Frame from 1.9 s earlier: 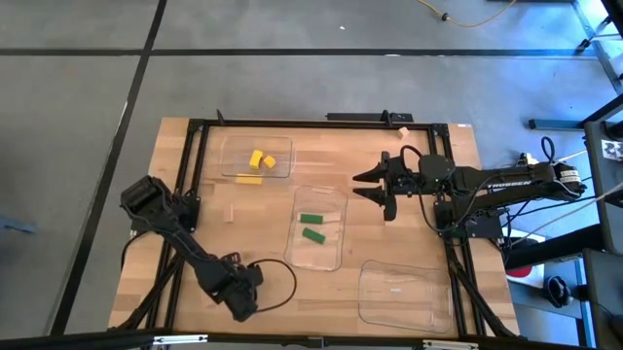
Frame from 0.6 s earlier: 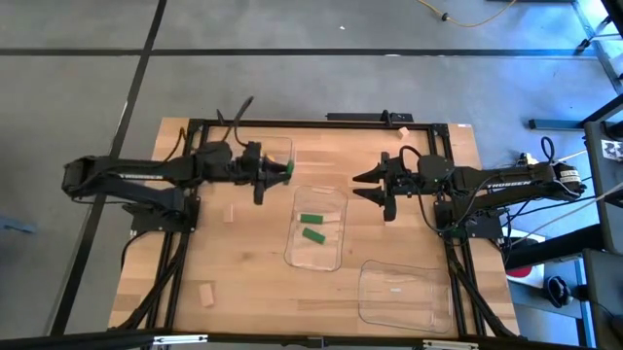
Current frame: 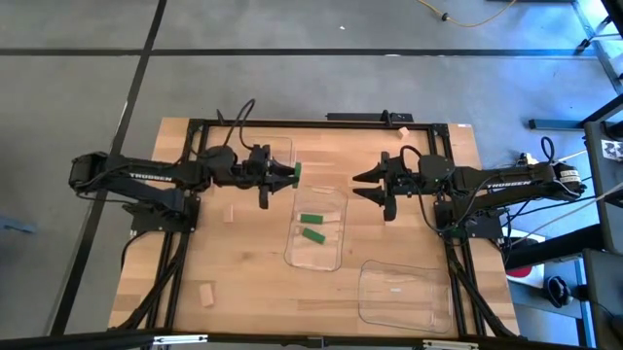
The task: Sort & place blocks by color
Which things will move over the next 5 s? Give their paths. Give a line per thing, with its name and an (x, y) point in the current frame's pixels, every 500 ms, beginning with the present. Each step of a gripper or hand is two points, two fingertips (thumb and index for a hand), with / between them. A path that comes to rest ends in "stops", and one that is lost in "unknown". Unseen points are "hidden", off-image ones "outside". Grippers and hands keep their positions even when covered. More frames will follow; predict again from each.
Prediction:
green block: (297, 175) (309, 190) (319, 223) (316, 225) stops
robot's left gripper: (299, 174)/(299, 178) (310, 190)/(310, 195) (320, 222)/(320, 228) (317, 223)/(317, 228) (317, 219)/(316, 229) (307, 193)/(308, 204) (286, 158)/(287, 169) stops
robot's right gripper: (353, 190)/(353, 179) (353, 189)/(353, 178) (352, 183)/(354, 172) (352, 183)/(354, 172) (352, 183)/(354, 172) (353, 180)/(354, 168) (353, 179)/(354, 168) (353, 176)/(354, 166) (391, 128)/(401, 126) (402, 141)/(403, 141) (402, 134)/(402, 134)

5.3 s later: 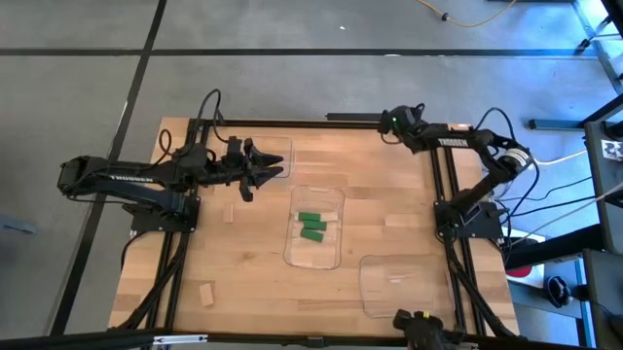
clear plastic container: (406, 286) (404, 273) stops
human hand: outside (412, 336)/(421, 333) outside outside outside outside outside outside outside outside (423, 321)/(437, 322)
robot's left gripper: (283, 159)/(283, 168) (283, 159)/(283, 168) (283, 159)/(283, 168) (284, 165)/(283, 174) (285, 170)/(284, 179) (285, 175)/(283, 184) stops
robot's right gripper: (400, 126)/(400, 126) (398, 132)/(398, 132) (411, 129)/(411, 129) (420, 142)/(424, 143) (424, 141)/(424, 141) (425, 146)/(425, 146) (408, 151)/(408, 151) (426, 146)/(426, 146) (426, 136)/(426, 136) (418, 144)/(418, 144) (411, 116)/(411, 116)

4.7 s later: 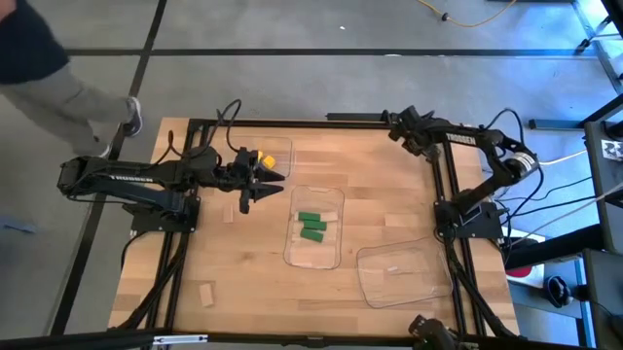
short plain wooden block: hidden (422, 136) (422, 136) (415, 137) (408, 147) (402, 158) (395, 170) (396, 171) (397, 171) hidden hidden
human hand: outside (423, 321)/(437, 322) (435, 325)/(452, 329) (433, 326)/(451, 329) outside outside outside outside outside outside outside
robot's right gripper: (410, 148)/(410, 148) (413, 110)/(413, 110) (425, 131)/(425, 131) (424, 137)/(424, 137) (403, 139)/(403, 139) (395, 155)/(395, 155) (394, 165)/(394, 165) (405, 184)/(405, 184) (410, 187)/(413, 185) (405, 188)/(416, 176) (408, 197)/(419, 184)

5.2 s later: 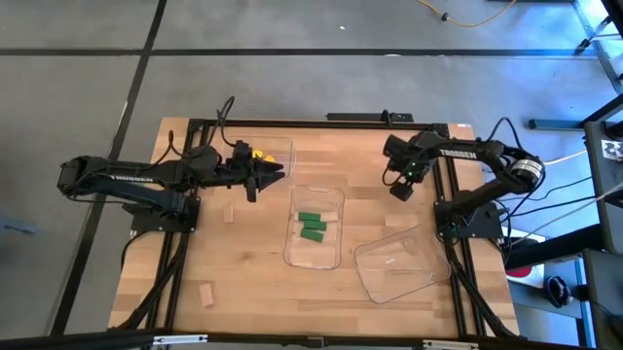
short plain wooden block: hidden hidden hidden (357, 171) (351, 174) (356, 197) (367, 230) hidden hidden hidden hidden
robot's right gripper: (404, 194)/(414, 182) (409, 196)/(418, 187) (411, 195)/(416, 190) (379, 184)/(384, 180) (345, 175)/(347, 170) (345, 177)/(346, 172) (394, 276)/(395, 270) (391, 273)/(397, 267) (385, 270)/(392, 265) (384, 269)/(391, 263) (380, 262)/(388, 257)

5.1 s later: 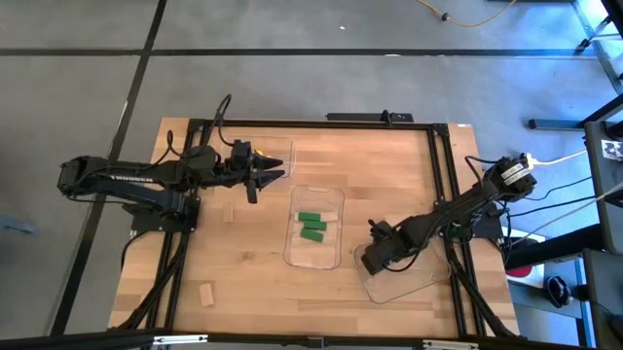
robot's left gripper: (283, 163)/(285, 172) (283, 163)/(285, 172) (283, 163)/(285, 172) (285, 172)/(284, 181) (285, 170)/(284, 179) (284, 168)/(284, 177) (247, 205)/(254, 211) (217, 220)/(227, 220) (222, 212)/(232, 212) stops
robot's right gripper: (379, 261)/(387, 257) (380, 260)/(389, 255) (378, 265)/(393, 255) (354, 225)/(362, 210) (345, 181)/(346, 164) stops

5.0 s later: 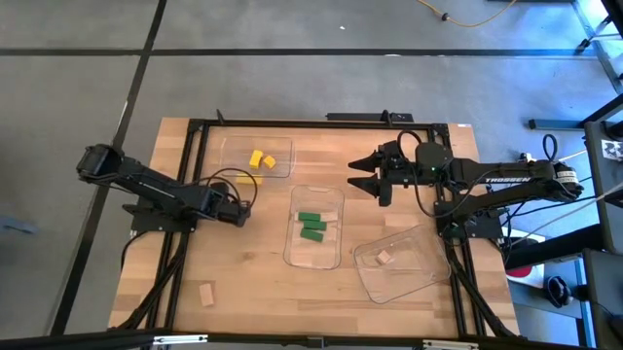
long plain wooden block: hidden hidden hidden (299, 169) (324, 174) (327, 173) (328, 172) (348, 174) (369, 181) (375, 208) (379, 225)
robot's left gripper: (226, 211)/(236, 210) (239, 213)/(244, 215) (267, 174)/(269, 178) (296, 167)/(296, 173) (323, 176)/(323, 182) (327, 177)/(327, 183) (327, 175)/(327, 181) (317, 169)/(316, 178) (280, 168)/(279, 178) (268, 156)/(266, 166) (262, 148)/(260, 159)
robot's right gripper: (348, 180)/(349, 166) (348, 180)/(349, 165) (348, 176)/(349, 162) (348, 177)/(349, 163) (322, 184)/(324, 169) (323, 179)/(322, 164) (322, 176)/(322, 170) (330, 181)/(330, 174) (367, 180)/(368, 173) (371, 181)/(371, 175) (391, 270)/(392, 264)

